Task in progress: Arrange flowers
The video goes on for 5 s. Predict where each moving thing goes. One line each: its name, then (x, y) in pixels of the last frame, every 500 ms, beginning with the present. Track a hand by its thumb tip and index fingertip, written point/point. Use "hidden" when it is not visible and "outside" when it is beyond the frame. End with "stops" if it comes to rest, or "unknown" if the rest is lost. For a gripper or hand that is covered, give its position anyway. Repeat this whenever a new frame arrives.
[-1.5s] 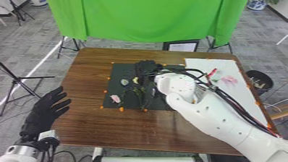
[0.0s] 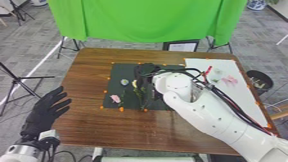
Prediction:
yellow flower: (136, 84) (137, 85) (138, 85) (137, 85) hidden (143, 83) (142, 84) (140, 85) (137, 86) stops
right hand: (140, 86)/(136, 81) (140, 87)/(137, 81) (140, 87)/(137, 82) (139, 86)/(136, 80) (144, 80)/(140, 74) (151, 72)/(148, 66) (148, 80)/(145, 74) (144, 84)/(141, 79) (149, 82)/(146, 77) (174, 83)/(169, 79) (200, 84)/(193, 81)

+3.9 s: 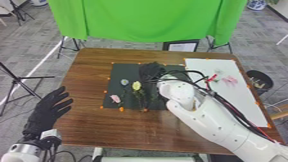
light blue flower: (213, 81) (213, 81) (213, 81) (213, 81) (212, 81) hidden (151, 85) hidden hidden hidden (147, 90)
right hand: (144, 82)/(141, 77) (169, 83)/(165, 79) (195, 84)/(189, 81) (220, 85)/(212, 82) (216, 85)/(210, 82) (193, 82)/(189, 77) (159, 84)/(158, 78) (150, 90)/(150, 84) (151, 89)/(151, 82) (152, 85)/(155, 75) (153, 80)/(158, 69)

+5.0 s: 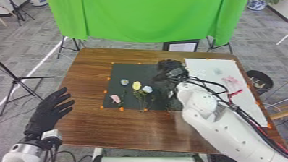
large pink flower: (230, 81) (226, 79) (223, 77) (220, 75) (170, 75) (162, 75) (162, 79) (162, 83) stops
right hand: (153, 80)/(158, 69) (177, 81)/(179, 72) (201, 83)/(200, 75) (224, 84)/(221, 78) (174, 80)/(172, 74) (166, 80)/(164, 73) (166, 79)/(166, 71) (165, 78)/(168, 69) (190, 76)/(188, 70) (213, 74)/(207, 71) (206, 78)/(202, 74)

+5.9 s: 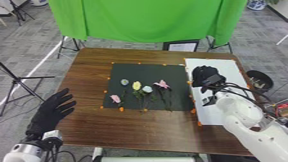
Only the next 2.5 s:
left hand: (55, 96)/(68, 89) (56, 97)/(69, 89) (55, 96)/(68, 88) (54, 94)/(67, 86) (52, 86)/(66, 77) (55, 83)/(68, 74)
right hand: (193, 86)/(194, 80) (181, 94)/(184, 87) (184, 92)/(186, 83) (195, 83)/(196, 72) (226, 68)/(210, 61) (239, 66)/(215, 61)

